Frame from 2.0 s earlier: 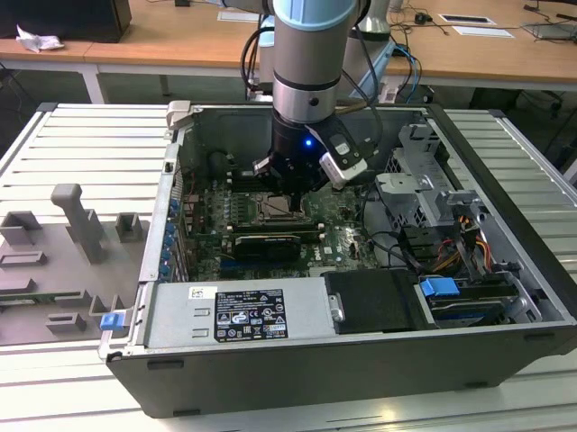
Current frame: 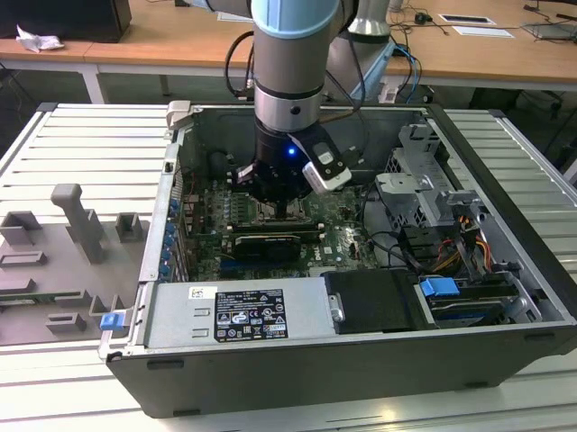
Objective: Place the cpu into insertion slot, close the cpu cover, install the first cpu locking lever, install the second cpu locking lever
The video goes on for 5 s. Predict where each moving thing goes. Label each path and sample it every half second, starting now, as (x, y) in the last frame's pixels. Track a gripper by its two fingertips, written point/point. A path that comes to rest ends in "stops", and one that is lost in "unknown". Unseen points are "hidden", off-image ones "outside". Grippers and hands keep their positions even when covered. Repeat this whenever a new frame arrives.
gripper: (278, 219)/(278, 219) (274, 220)/(274, 220) (282, 220)/(281, 220) (284, 219)/(284, 219) (278, 215)/(278, 215) (267, 217)/(267, 217) (266, 223)/(266, 223) (263, 223)/(262, 223) (261, 223)/(260, 223) (257, 222)/(256, 222) (254, 223)/(254, 223)

